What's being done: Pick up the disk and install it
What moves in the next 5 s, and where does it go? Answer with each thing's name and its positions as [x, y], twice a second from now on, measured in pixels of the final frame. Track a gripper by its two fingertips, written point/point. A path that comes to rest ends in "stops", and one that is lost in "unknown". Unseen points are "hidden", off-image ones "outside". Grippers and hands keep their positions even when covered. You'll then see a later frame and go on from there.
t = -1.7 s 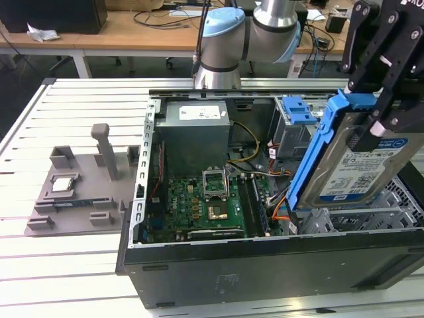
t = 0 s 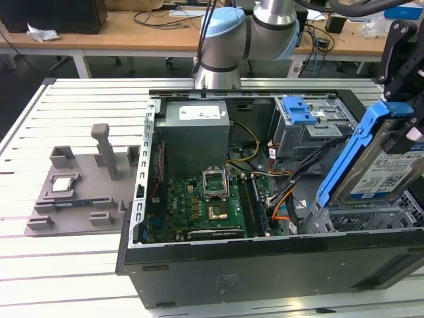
hard drive in blue caddy: [387, 158] [391, 156] [396, 154] [401, 153] [398, 155] [393, 159] [388, 163] [383, 166] [381, 169] [378, 171] [376, 174]
black two-finger gripper: [394, 150]/[387, 138] [398, 148]/[391, 137] [402, 147]/[395, 136] [407, 146]/[399, 135] [404, 148]/[397, 137] [399, 152]/[392, 141] [394, 155]/[388, 144] [389, 158]/[383, 148] [387, 161]/[381, 151] [385, 164]/[379, 154] [382, 167]/[377, 156]

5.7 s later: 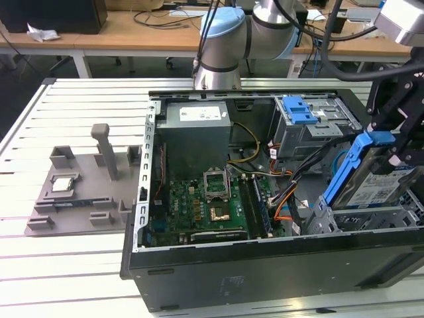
hard drive in blue caddy: [373, 177] [371, 180] [371, 180] [362, 194] [346, 219] stops
black two-finger gripper: [380, 171]/[374, 160] [378, 174]/[372, 163] [378, 174]/[372, 163] [376, 173]/[370, 163] [374, 172]/[368, 163] [372, 169]/[368, 163] [370, 168]/[368, 164] [370, 168]/[368, 164] [371, 167]/[368, 163] [372, 164]/[370, 160] [374, 161]/[372, 157]

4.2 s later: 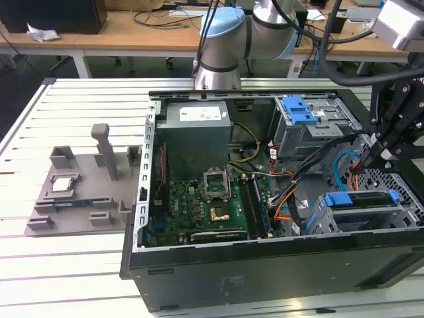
black two-finger gripper: [371, 166]/[368, 162] [373, 163]/[370, 159] [375, 160]/[372, 156] [377, 157]/[374, 153] [380, 154]/[378, 150] [385, 150]/[382, 146] [390, 146]/[387, 142] [394, 142]/[391, 138] [395, 139]/[393, 135] [396, 141]/[393, 137] [396, 149]/[394, 145]

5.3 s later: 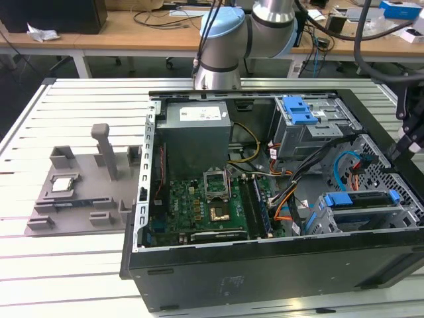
black two-finger gripper: [397, 159]/[394, 155] [395, 171]/[392, 167] [394, 174]/[392, 170] [394, 174]/[392, 170] [397, 176]/[390, 168] [399, 177]/[387, 166] [392, 170]/[380, 156] [380, 159]/[370, 147] [373, 157]/[365, 146] [372, 160]/[363, 149] [370, 161]/[363, 151]

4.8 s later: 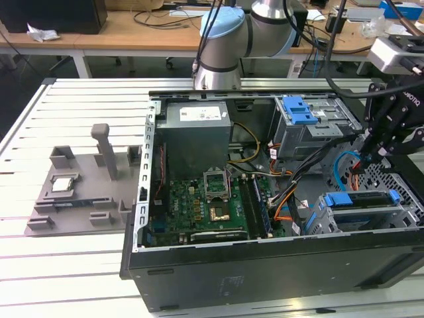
red and orange power cable with black plug: [362, 170] [360, 169] [358, 169] [358, 172] [362, 178] [364, 182] stops
black two-finger gripper: [371, 162]/[362, 150] [369, 160]/[364, 152] [368, 162]/[365, 156] [370, 168]/[367, 162] [375, 181]/[372, 175] [377, 190]/[374, 184] [377, 192]/[374, 186] stops

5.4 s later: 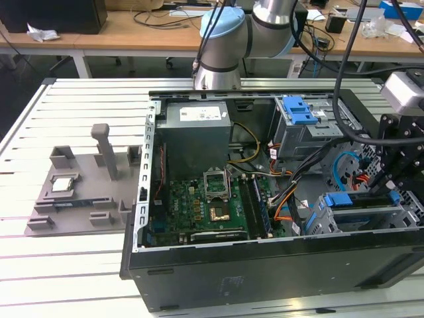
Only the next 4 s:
black two-finger gripper: [378, 194]/[374, 188] [377, 195]/[373, 188] [377, 196]/[372, 188] [377, 198]/[371, 188] [377, 199]/[370, 187] [381, 193]/[373, 182] [386, 188]/[377, 176] [391, 182]/[381, 171] [395, 177]/[385, 165]

